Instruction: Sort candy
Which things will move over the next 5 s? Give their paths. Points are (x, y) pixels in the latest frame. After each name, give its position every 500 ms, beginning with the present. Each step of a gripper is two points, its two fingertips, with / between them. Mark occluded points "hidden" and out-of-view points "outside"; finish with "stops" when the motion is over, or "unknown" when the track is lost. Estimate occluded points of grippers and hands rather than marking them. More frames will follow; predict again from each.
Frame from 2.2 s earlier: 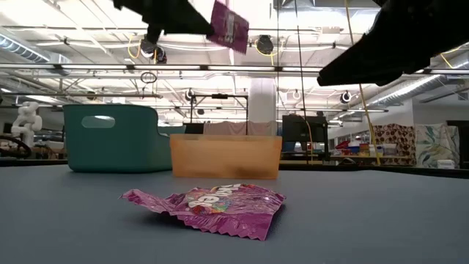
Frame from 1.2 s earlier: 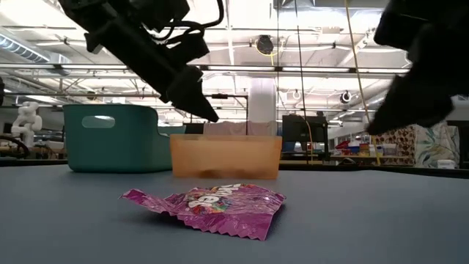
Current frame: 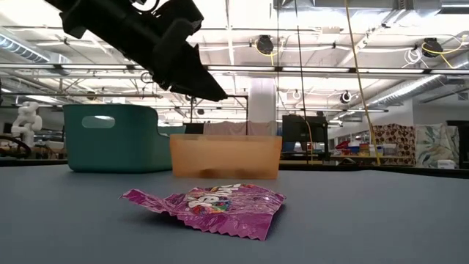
purple Skittles packet: hidden hidden hidden hidden hidden hidden (440, 30) (386, 37) (319, 45) (294, 64) (297, 90)
robot's left gripper: (219, 98)/(223, 96) (223, 83)/(228, 78) (224, 82)/(229, 76) (224, 80)/(228, 74) (224, 79)/(228, 73) (224, 80)/(228, 73) (224, 78)/(229, 72) (233, 62)/(236, 57) (234, 70)/(237, 70) (232, 77)/(236, 78) (233, 77)/(236, 77)
robot's right gripper: outside outside outside outside outside outside outside (348, 38)/(348, 38) (312, 58)/(312, 58) (309, 63)/(309, 63) (320, 110)/(320, 110)

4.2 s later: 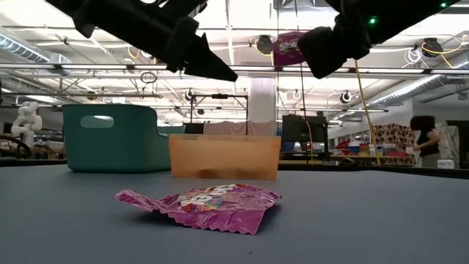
purple Skittles packet: (292, 48) (295, 74) (299, 100) (297, 101) (292, 61) (302, 13) (285, 4) (264, 27) (247, 94) (238, 152) (237, 170)
robot's left gripper: (233, 76)/(236, 77) (232, 77)/(236, 78) (233, 77)/(236, 77) (233, 77)/(236, 77) (233, 75)/(236, 75) (233, 74)/(236, 73) (233, 74)/(236, 73) (227, 66)/(230, 65) (216, 62)/(219, 59) (215, 63)/(216, 61) (215, 51)/(208, 44)
robot's right gripper: (310, 61)/(310, 61) (310, 72)/(310, 72) (325, 120)/(325, 120) (312, 108)/(312, 108) (315, 69)/(315, 69) (325, 16)/(325, 16) (309, 13)/(309, 13) (284, 46)/(284, 46) (263, 95)/(263, 95) (253, 135)/(253, 135) (258, 91)/(260, 93)

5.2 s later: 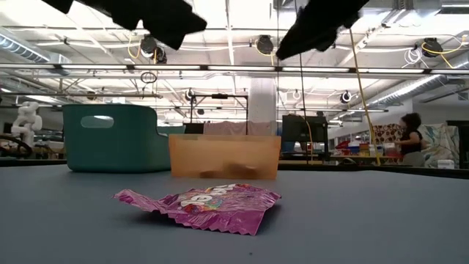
purple Skittles packet: (209, 207) (209, 207) (209, 207) (209, 207) (210, 207) (234, 204) (257, 202) (258, 202) (244, 202) (233, 195) (229, 191)
robot's left gripper: (205, 28)/(190, 15) (203, 40)/(170, 9) (159, 112)/(38, 94) (169, 147)/(87, 156) (173, 183)/(101, 210) (191, 187)/(144, 204) (199, 188)/(187, 193) (203, 183)/(194, 185) (203, 185)/(193, 187) (194, 197)/(185, 199) (194, 197)/(185, 199)
robot's right gripper: (279, 51)/(277, 59) (297, 80)/(290, 87) (262, 131)/(259, 136) (331, 129)/(307, 138) (338, 129)/(312, 138) (332, 128)/(308, 136) (338, 151)/(315, 152) (339, 194)/(326, 189) (301, 228)/(298, 212) (278, 213)/(279, 202) (265, 203)/(267, 199)

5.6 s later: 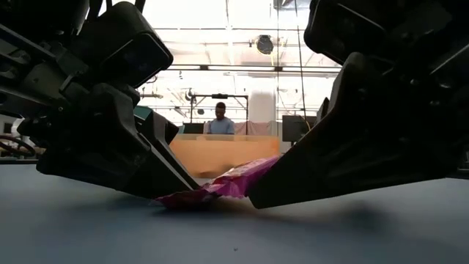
purple Skittles packet: (227, 182) (227, 184) (227, 190) (225, 188) (221, 182) (256, 158) (288, 34) hidden (322, 5) (358, 21) (339, 11)
robot's left gripper: (194, 198)/(184, 200) (202, 186)/(193, 186) (197, 194)/(187, 195) (196, 193)/(187, 195) (197, 182)/(186, 183) (205, 81)/(196, 72) (226, 43)/(224, 35) (227, 34)/(226, 27) (232, 41)/(232, 36) (231, 45)/(231, 40) (231, 45)/(230, 41)
robot's right gripper: (252, 195)/(253, 195) (255, 198)/(255, 198) (256, 201)/(259, 206) (237, 196)/(244, 205) (243, 206)/(243, 206) (274, 171)/(274, 171) (299, 36)/(299, 36) outside (336, 0)/outside (338, 4)/(338, 4) outside

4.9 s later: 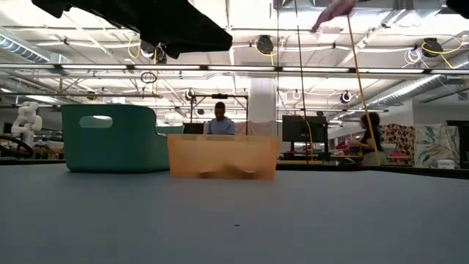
purple Skittles packet: (339, 9) (340, 20) (341, 31) (342, 44) (330, 53) (282, 42) (267, 76) (253, 94) (242, 110) (231, 125) (222, 140)
robot's left gripper: (231, 45)/(230, 41) (231, 45)/(230, 41) (230, 46)/(230, 42) (229, 47)/(229, 43) (227, 46)/(227, 41) (202, 41)/(201, 35) (198, 40)/(196, 34) stops
robot's right gripper: (337, 2)/(337, 2) outside outside (337, 65)/(337, 65) (324, 57)/(324, 57) (281, 48)/(281, 48) (266, 78)/(266, 78) (250, 103)/(250, 103) (235, 119)/(235, 119) (236, 132)/(239, 134) (247, 130)/(254, 130)

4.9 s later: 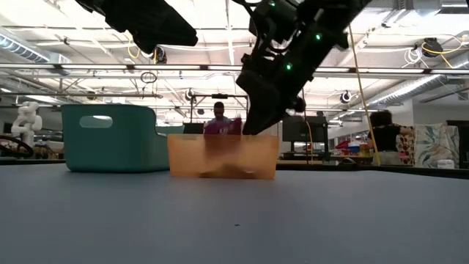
purple Skittles packet: (223, 137) (221, 152) (220, 167) stops
robot's left gripper: (197, 42)/(195, 35) (196, 36)/(194, 30) (200, 6)/(200, 5) (197, 33)/(197, 33) (182, 67)/(181, 66) (162, 78)/(162, 77) (135, 58)/(135, 58) (131, 50)/(131, 50) (127, 50)/(127, 50) (128, 46)/(127, 46) (128, 47)/(127, 46)
robot's right gripper: (244, 133)/(250, 133) (267, 117)/(270, 116) (338, 32)/(338, 33) (387, 49)/(387, 49) (395, 52)/(394, 52) (388, 69)/(388, 69) (389, 72)/(389, 72) (390, 71)/(390, 71) (398, 47)/(398, 47) (386, 49)/(386, 49) (377, 63)/(377, 63)

